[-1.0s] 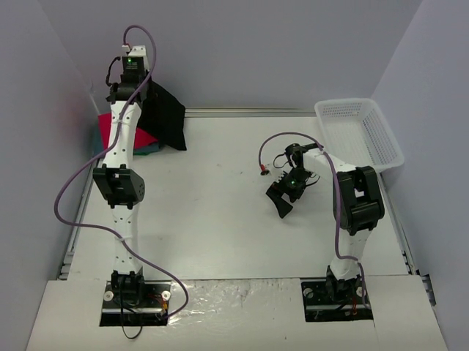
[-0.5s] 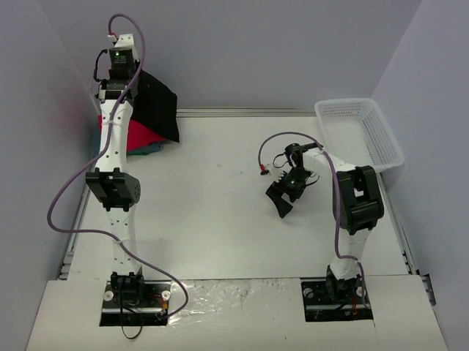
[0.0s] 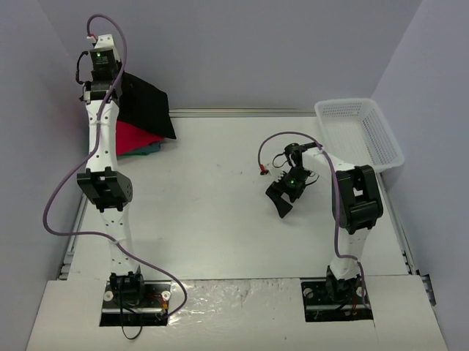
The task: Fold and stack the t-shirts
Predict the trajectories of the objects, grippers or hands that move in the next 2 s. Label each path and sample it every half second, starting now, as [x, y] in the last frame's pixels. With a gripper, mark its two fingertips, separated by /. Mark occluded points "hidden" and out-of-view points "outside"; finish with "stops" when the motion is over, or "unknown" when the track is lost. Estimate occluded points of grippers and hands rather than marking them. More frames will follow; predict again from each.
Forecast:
black folded t-shirt: [140, 105] [137, 108] [136, 115] [136, 124] [135, 125]
left gripper: [113, 89]/[119, 89] [103, 95]/[112, 94] [92, 105]/[111, 103] [81, 118]/[112, 114] [83, 144]/[117, 142]
right gripper: [287, 214]/[295, 200] [286, 213]/[295, 200] [286, 212]/[295, 200] [285, 212]/[295, 200] [290, 195]/[301, 183]

